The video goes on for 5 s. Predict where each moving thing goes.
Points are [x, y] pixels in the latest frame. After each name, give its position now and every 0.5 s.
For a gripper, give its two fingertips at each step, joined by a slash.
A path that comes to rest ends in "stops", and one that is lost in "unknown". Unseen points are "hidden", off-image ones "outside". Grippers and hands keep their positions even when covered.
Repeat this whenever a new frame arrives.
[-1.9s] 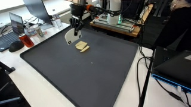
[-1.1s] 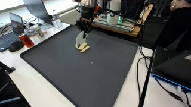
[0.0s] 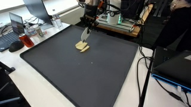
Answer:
white dough scraper: [86, 34] [83, 33] [85, 33] [86, 33] [85, 35] [83, 37] [80, 36] [80, 37] [81, 37] [76, 36] [76, 36]
gripper: [87, 33]/[88, 33] [85, 31]/[85, 32] [88, 32]/[89, 32] [88, 32]/[88, 32] [88, 34]/[88, 35] [87, 37]/[87, 37] [83, 36]/[84, 36] [83, 36]/[83, 36] [84, 37]/[84, 37] [79, 35]/[79, 35] [76, 37]/[76, 37]

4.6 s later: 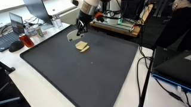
white dough scraper: [75, 35] [76, 36] [78, 37] [78, 35] [79, 32] [80, 31] [79, 30] [78, 32] [80, 36] stops
gripper: [78, 35]/[78, 35] [76, 37]/[76, 37] [80, 38]/[80, 38] [81, 34]/[81, 34] [80, 32]/[81, 32] [81, 30]/[81, 30] [80, 30]/[80, 30] [79, 32]/[79, 32] [82, 37]/[81, 37] [80, 37]/[80, 37] [82, 38]/[82, 38]

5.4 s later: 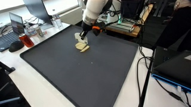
white dough scraper: [81, 38] [82, 40] [82, 41] [81, 41] [79, 41] [77, 40] [78, 41] [82, 41] [83, 41] [83, 41] [80, 41]
wide pale yellow food slice: [82, 46] [81, 46] [81, 47] [80, 47] [78, 46] [77, 46] [78, 46] [82, 47] [83, 47] [84, 47] [81, 47]
small rounded yellow food slice: [79, 44] [79, 44] [78, 44] [78, 44] [76, 44] [75, 44] [76, 44] [80, 45] [80, 45] [81, 45] [79, 45]
gripper: [82, 39]/[82, 39] [84, 41]/[83, 41] [84, 41]/[83, 42] [82, 42]/[82, 42] [81, 42]/[80, 42] [78, 41]/[78, 41] [79, 41]/[79, 41] [84, 42]/[84, 42] [86, 42]/[86, 42] [85, 42]/[85, 42] [83, 42]/[82, 42]

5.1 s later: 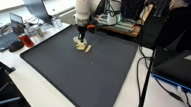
white dough scraper: [80, 41] [75, 40] [71, 40] [73, 41] [73, 41] [73, 40] [72, 40] [76, 40] [82, 40] [84, 37] [83, 35]
small rounded yellow food slice: [78, 45] [75, 44] [72, 44] [74, 45] [73, 44] [73, 44] [73, 44] [75, 45] [77, 45] stops
gripper: [82, 42]/[82, 42] [77, 41]/[77, 41] [73, 41]/[73, 41] [75, 41]/[75, 42] [80, 42]/[80, 42] [78, 41]/[78, 42] [74, 41]/[74, 41] [78, 41]/[78, 41] [88, 41]/[88, 41] [90, 39]/[90, 39] [86, 36]/[86, 36]

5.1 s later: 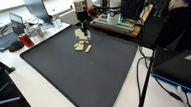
white dough scraper: [83, 34] [80, 34] [79, 33] [78, 32] [76, 32] [72, 33] [69, 30] [70, 30] [71, 31] [72, 33] [75, 35]
gripper: [86, 35]/[86, 36] [83, 35]/[83, 35] [82, 33]/[82, 33] [82, 33]/[81, 33] [79, 33]/[78, 33] [75, 34]/[74, 34] [72, 31]/[71, 32] [72, 30]/[72, 31] [75, 32]/[75, 32] [76, 34]/[76, 34] [80, 36]/[80, 37]

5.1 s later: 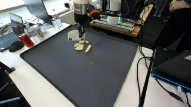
white dough scraper: [76, 35] [80, 37] [84, 39] [87, 36] [87, 33] [85, 30] [79, 24] [75, 23] [74, 25] [73, 27] [73, 32]
gripper: [80, 37]/[80, 37] [84, 38]/[84, 38] [88, 39]/[88, 40] [91, 37]/[91, 38] [91, 34]/[91, 34] [88, 31]/[88, 31] [83, 26]/[83, 26] [77, 24]/[77, 24] [76, 27]/[76, 27] [75, 28]/[75, 28] [75, 32]/[75, 32]

